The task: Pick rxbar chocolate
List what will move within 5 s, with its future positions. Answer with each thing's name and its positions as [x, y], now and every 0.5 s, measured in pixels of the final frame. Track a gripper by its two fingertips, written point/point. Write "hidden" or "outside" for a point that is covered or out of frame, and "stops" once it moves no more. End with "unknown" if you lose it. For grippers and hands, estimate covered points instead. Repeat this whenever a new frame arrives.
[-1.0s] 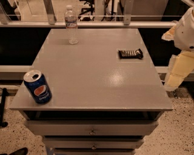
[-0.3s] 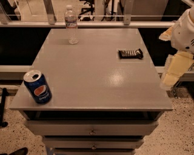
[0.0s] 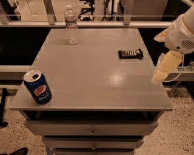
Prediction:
black rxbar chocolate bar: [131, 54] [131, 54] [131, 54] [131, 54] [131, 54] [131, 54] [132, 54] [133, 52] [132, 49] [132, 56] [132, 56]
robot gripper: [155, 82]/[155, 38] [143, 72]/[147, 39] [134, 63]/[142, 38] [130, 62]/[140, 39] [127, 60]/[136, 42] [128, 56]/[132, 48] [130, 54]/[130, 51] [132, 50]/[132, 47] [132, 45]/[132, 43] [131, 41]/[131, 39] [130, 39]/[130, 37]

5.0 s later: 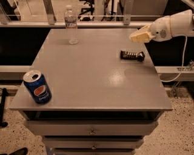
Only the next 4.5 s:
black rxbar chocolate bar: [132, 56] [132, 56] [132, 56] [132, 56] [133, 56] [133, 56] [133, 55] [133, 51] [134, 41] [135, 38]
robot gripper: [130, 39]/[130, 37] [129, 47]/[130, 41] [125, 58]/[132, 41] [126, 64]/[134, 43] [126, 63]/[133, 46] [126, 60]/[131, 48] [127, 57]/[130, 50] [127, 52]/[130, 45] [128, 43]/[130, 35] [129, 39]/[132, 31]

